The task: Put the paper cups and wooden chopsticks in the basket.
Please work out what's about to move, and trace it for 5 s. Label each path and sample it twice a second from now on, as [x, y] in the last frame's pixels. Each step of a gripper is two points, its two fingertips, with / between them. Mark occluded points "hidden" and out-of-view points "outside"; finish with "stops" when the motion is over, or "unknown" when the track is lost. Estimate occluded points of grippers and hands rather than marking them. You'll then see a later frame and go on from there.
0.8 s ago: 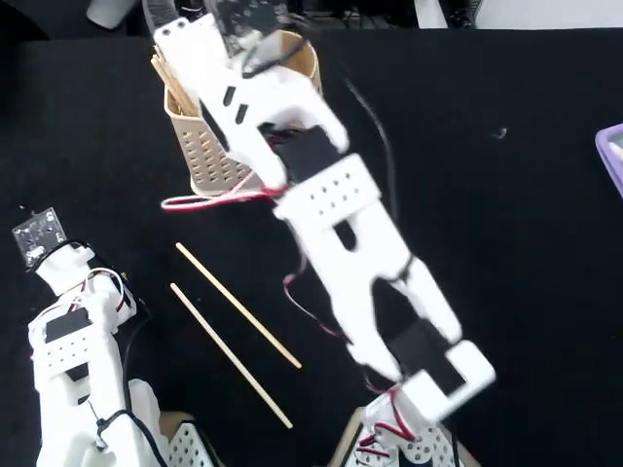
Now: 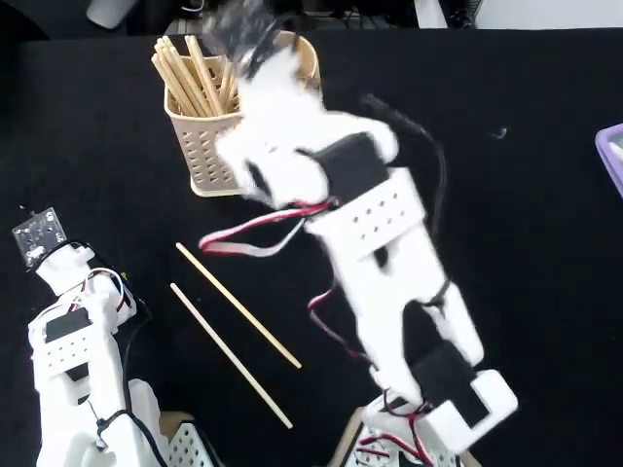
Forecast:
wooden chopstick: [238, 306] [238, 306] hidden [221, 315] [229, 315] [233, 318] [237, 323] [238, 319] [256, 276] [222, 161] hidden
wooden chopstick: [232, 355] [232, 355] [232, 355] [235, 351] [246, 340] [246, 341] [246, 339] [247, 329] [264, 283] [226, 167] hidden
left gripper: [103, 298]/[111, 293] [93, 303]/[101, 297] [93, 303]/[101, 297] [93, 303]/[101, 297] [93, 303]/[101, 297] [91, 304]/[99, 298] stops
right gripper: [237, 98]/[263, 81] [218, 318]/[247, 285] [205, 336]/[235, 295] [208, 328]/[222, 305] [217, 304]/[229, 290] [221, 297]/[237, 278] [208, 311]/[219, 299] [211, 300]/[217, 293] [218, 258]/[224, 251] [189, 126]/[196, 121] [193, 51]/[202, 46]

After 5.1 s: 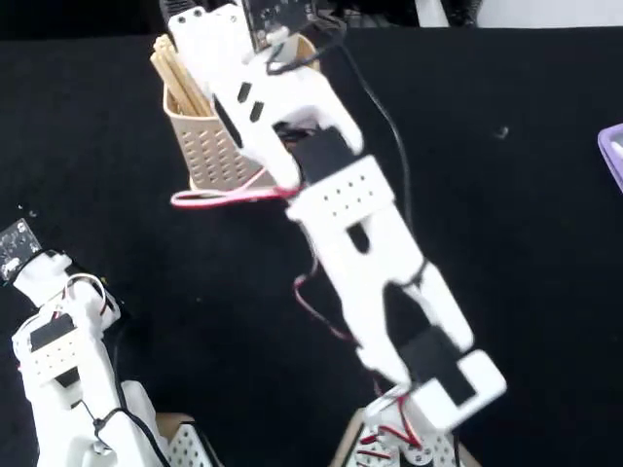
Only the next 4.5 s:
left gripper: [89, 306]/[96, 300] [90, 305]/[98, 299] [92, 304]/[99, 298] [115, 301]/[124, 297] [148, 307]/[158, 307] [157, 313]/[166, 314] stops
right gripper: [196, 41]/[205, 36] [228, 59]/[249, 48] [304, 129]/[331, 113] [429, 238]/[454, 238] [414, 299]/[428, 300] [411, 315]/[421, 316] stops

